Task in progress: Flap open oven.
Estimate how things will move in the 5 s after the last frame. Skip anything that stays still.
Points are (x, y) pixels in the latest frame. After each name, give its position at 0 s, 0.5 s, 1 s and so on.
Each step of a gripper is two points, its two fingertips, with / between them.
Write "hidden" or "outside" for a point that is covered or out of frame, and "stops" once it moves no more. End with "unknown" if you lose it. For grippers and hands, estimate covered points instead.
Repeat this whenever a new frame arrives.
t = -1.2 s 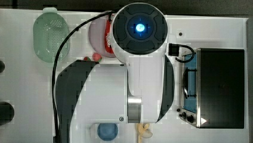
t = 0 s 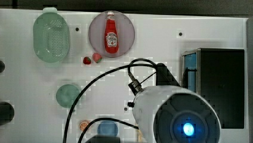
blue oven door with black handle: (190, 83) (190, 83) (190, 83) (190, 83) (190, 83) (190, 83) (189, 83) hidden (174, 82) (171, 82) (168, 81)
gripper: (145, 104)/(140, 96) (156, 98)/(151, 92) (182, 91)/(176, 87) (198, 88)/(191, 86) (199, 90)/(192, 88) (195, 89)/(189, 88) (194, 87)/(187, 86) (183, 85)/(177, 85) (168, 81)/(162, 82) (157, 84)/(152, 85) (154, 86)/(150, 86)

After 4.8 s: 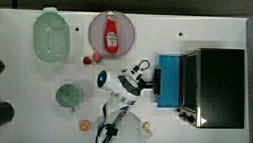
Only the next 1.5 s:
gripper: (154, 86)/(150, 87) (153, 86)/(149, 86) (147, 79)/(142, 76) (152, 74)/(147, 68)

